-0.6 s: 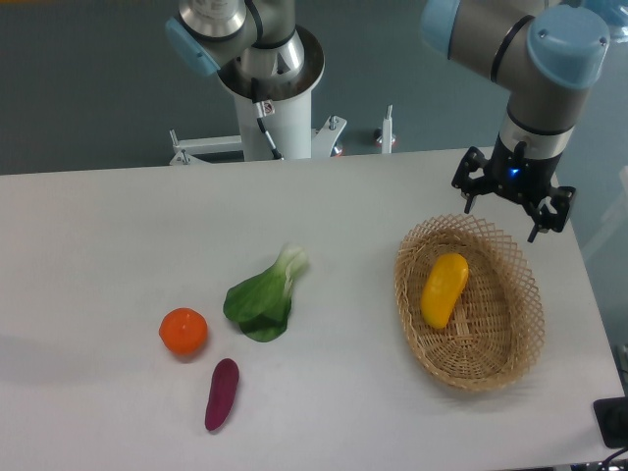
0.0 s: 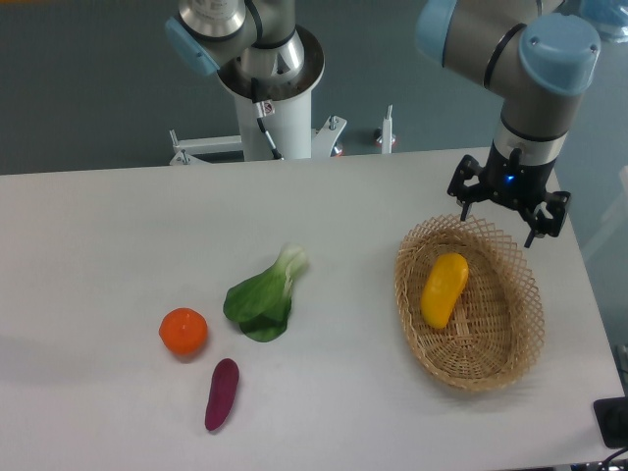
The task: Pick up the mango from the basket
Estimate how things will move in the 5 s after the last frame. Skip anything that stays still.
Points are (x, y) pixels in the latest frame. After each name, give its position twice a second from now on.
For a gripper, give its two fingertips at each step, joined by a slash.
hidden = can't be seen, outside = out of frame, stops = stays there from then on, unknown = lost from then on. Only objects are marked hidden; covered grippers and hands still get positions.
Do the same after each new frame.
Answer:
yellow mango: (444, 289) (444, 289) (444, 289) (444, 289) (444, 289) (444, 289) (443, 291) (444, 293) (455, 297) (452, 303) (430, 311)
gripper: (526, 242)/(467, 217) (508, 247)/(451, 223) (493, 279)/(439, 256) (489, 286)/(437, 263) (479, 290)/(430, 268) (470, 287)/(422, 265) (469, 291)/(425, 272) (464, 289)/(431, 275) (463, 289)/(437, 278) (491, 299)/(460, 292) (456, 306)/(420, 301)

